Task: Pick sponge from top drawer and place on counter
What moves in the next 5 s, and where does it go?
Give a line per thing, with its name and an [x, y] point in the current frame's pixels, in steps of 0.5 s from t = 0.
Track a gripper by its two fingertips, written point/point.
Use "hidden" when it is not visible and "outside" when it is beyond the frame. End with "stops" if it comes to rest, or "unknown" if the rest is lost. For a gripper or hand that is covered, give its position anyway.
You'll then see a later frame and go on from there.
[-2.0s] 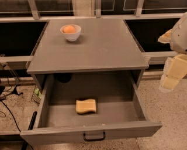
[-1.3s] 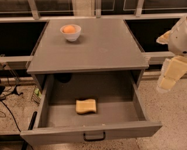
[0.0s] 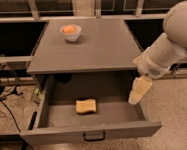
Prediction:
robot gripper: [132, 103]/[133, 62] [123, 106]/[125, 68] [123, 109]/[125, 71] [116, 112]/[119, 77] [108, 112]/[112, 78] [99, 113]/[104, 79] [90, 117]/[95, 83] [86, 119]/[91, 85] [85, 118]/[89, 87] [84, 117]/[89, 90] [84, 116]/[88, 91]

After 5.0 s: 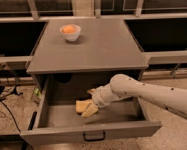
yellow sponge: [86, 106] [86, 106] [86, 106] [86, 105] [86, 105] [87, 104] [88, 100] [92, 92] [94, 82] [94, 74] [94, 62]
robot gripper: [84, 116]/[88, 91] [83, 115]/[86, 93] [82, 112]/[84, 97] [81, 111]/[83, 98] [82, 110]/[83, 98] [82, 109]/[84, 97] [83, 106]/[85, 94] [87, 98]/[88, 85] [88, 88]/[89, 75] [88, 80]/[89, 66] [88, 69]/[89, 55]

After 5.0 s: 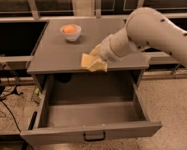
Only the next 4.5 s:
yellow sponge: [94, 62] [92, 53] [89, 49] [89, 52] [89, 54] [90, 56] stops
robot gripper: [88, 69]/[89, 55] [86, 59]/[87, 47] [83, 54]/[85, 43] [83, 56]/[85, 46] [84, 57]/[86, 48] [84, 60]/[86, 50] [84, 60]/[86, 51] [84, 63]/[89, 50] [84, 65]/[92, 49] [84, 67]/[93, 49]

